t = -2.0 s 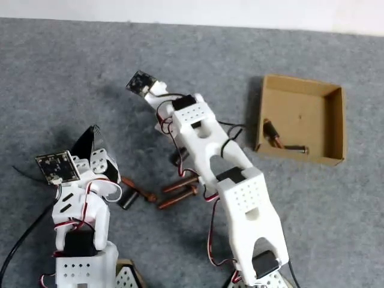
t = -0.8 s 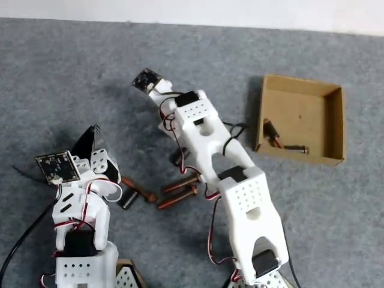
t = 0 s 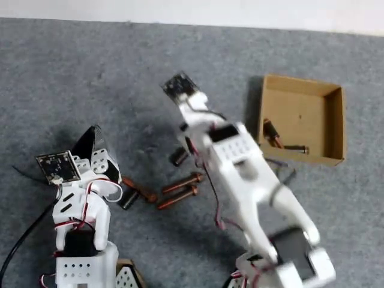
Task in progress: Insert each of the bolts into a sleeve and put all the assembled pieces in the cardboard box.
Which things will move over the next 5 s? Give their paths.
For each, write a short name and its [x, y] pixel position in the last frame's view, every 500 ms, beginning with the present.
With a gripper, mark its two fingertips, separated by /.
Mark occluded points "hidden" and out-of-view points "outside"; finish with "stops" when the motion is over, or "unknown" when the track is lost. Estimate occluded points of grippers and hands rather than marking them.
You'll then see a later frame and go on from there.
copper bolt: [178, 197] [178, 197] [178, 197] [178, 197] [178, 197] [178, 197] [178, 197] [178, 197] [178, 197] [179, 198] [181, 206]
black sleeve: [188, 131] [226, 157] [233, 157] [238, 156] stops
left gripper: [93, 127]/[98, 126] [93, 127]/[98, 126] [134, 142]/[139, 143] [167, 156]/[174, 159] [169, 165]/[180, 173] [169, 170]/[184, 183] [169, 169]/[187, 186] [169, 170]/[188, 189] [171, 171]/[184, 190] [171, 173]/[184, 193] [169, 176]/[180, 195]
right gripper: [184, 134]/[194, 128] [220, 160]/[231, 156] [227, 158]/[238, 155] [232, 157]/[243, 155] stops

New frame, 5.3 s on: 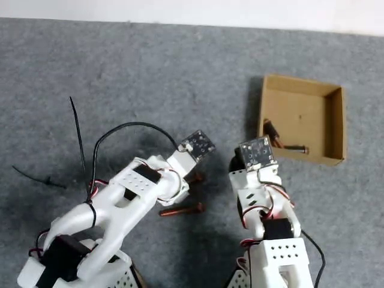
left gripper: [168, 178]/[178, 196] [168, 177]/[176, 191] [168, 176]/[174, 188] [166, 177]/[172, 186] [165, 177]/[170, 185] [165, 177]/[172, 189] [166, 178]/[175, 194] [165, 176]/[175, 192] [164, 174]/[173, 189] [163, 172]/[172, 185] [158, 171]/[167, 183]

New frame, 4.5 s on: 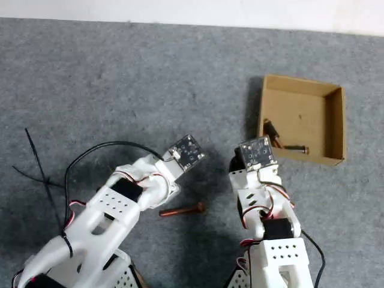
copper bolt: hidden hidden hidden hidden hidden [138, 150] [119, 139] [124, 139] [126, 139] [136, 139] [138, 134]
black sleeve: [239, 155] [239, 155] [239, 155] [239, 155] [239, 155] [239, 155] [239, 156] [237, 158] [236, 158] [231, 157] [207, 152]
left gripper: [163, 172]/[172, 185] [158, 171]/[167, 183] [158, 173]/[165, 182] [158, 174]/[163, 181] [151, 163]/[156, 167] [136, 145]/[143, 147] [116, 132]/[124, 133] [120, 132]/[129, 132] [122, 132]/[132, 132] [132, 132]/[141, 133] [132, 128]/[141, 126]
right gripper: [234, 157]/[245, 154] [234, 157]/[245, 154] [234, 157]/[245, 154] [234, 157]/[245, 154] [234, 157]/[245, 154] [234, 157]/[245, 154] [233, 157]/[244, 155] [231, 160]/[241, 156] [229, 160]/[240, 156] [224, 159]/[235, 155] [200, 154]/[211, 148]

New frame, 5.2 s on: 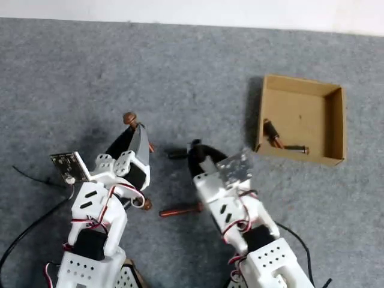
copper bolt: [139, 132] [149, 134] [158, 135] [162, 136] [163, 136] [162, 136] [164, 139] [169, 143] [163, 140] [157, 137] [161, 139]
black sleeve: [198, 151] [192, 154] [186, 158] [184, 160] [184, 160] [183, 161] [183, 160] [186, 158] [181, 162] [177, 167] [180, 165]
left gripper: [131, 127]/[140, 124] [140, 128]/[149, 125] [149, 129]/[158, 126] [153, 129]/[162, 127] [154, 129]/[163, 127] [154, 129]/[163, 127] [156, 131]/[165, 128] [161, 135]/[170, 133] [156, 132]/[164, 130] [150, 128]/[158, 127] [154, 130]/[162, 129]
right gripper: [190, 152]/[202, 145] [184, 156]/[196, 148] [178, 159]/[190, 151] [176, 161]/[188, 152] [176, 161]/[188, 152] [175, 161]/[187, 153] [175, 161]/[187, 153] [178, 160]/[191, 151] [173, 164]/[186, 155] [169, 168]/[181, 159] [171, 167]/[184, 158]

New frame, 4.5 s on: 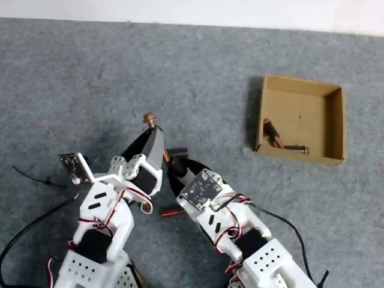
copper bolt: [157, 137] [161, 139] [165, 141] [157, 143] [146, 145] [136, 148] [132, 155] [133, 154] [133, 153] [134, 143] [145, 130]
black sleeve: [177, 167] [180, 165] [182, 164] [187, 161] [193, 158] [198, 155] [198, 155] [198, 155] [198, 155] [198, 155] [195, 157]
left gripper: [150, 128]/[158, 127] [154, 130]/[162, 129] [158, 132]/[166, 130] [151, 134]/[159, 133] [141, 137]/[149, 135] [131, 140]/[139, 138] [128, 151]/[136, 151] [129, 152]/[139, 152] [129, 150]/[138, 151] [128, 136]/[136, 134] [138, 123]/[147, 121]
right gripper: [169, 168]/[181, 159] [171, 167]/[184, 158] [174, 165]/[187, 156] [179, 162]/[192, 154] [185, 159]/[197, 151] [190, 155]/[203, 148] [190, 155]/[203, 148] [190, 155]/[203, 148] [190, 155]/[203, 148] [190, 155]/[203, 148] [187, 157]/[200, 149]

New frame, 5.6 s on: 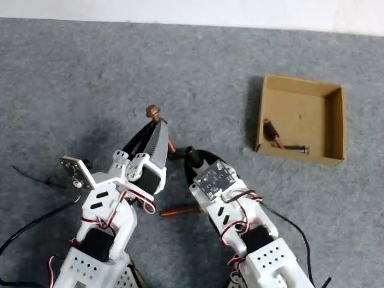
copper bolt: [162, 129] [163, 130] [151, 128] [153, 129] [149, 127] [159, 127] [158, 127] [159, 130] [164, 135] [172, 143] [179, 151]
black sleeve: [194, 157] [178, 166] [176, 167] [175, 159] [174, 155] [175, 157] [175, 157] [177, 155] [179, 154] stops
left gripper: [154, 121]/[163, 119] [154, 122]/[164, 120] [143, 121]/[151, 118] [144, 122]/[152, 120] [140, 120]/[149, 117] [149, 120]/[159, 117] [146, 119]/[156, 117] [149, 124]/[158, 121] [154, 130]/[168, 129] [161, 136]/[187, 141] [168, 142]/[206, 153]
right gripper: [186, 158]/[199, 150] [169, 167]/[182, 159] [168, 169]/[181, 160] [167, 161]/[180, 151] [166, 158]/[179, 147] [166, 158]/[179, 148] [166, 159]/[179, 148] [168, 158]/[181, 147] [171, 157]/[184, 146] [173, 155]/[186, 144] [175, 154]/[188, 143]

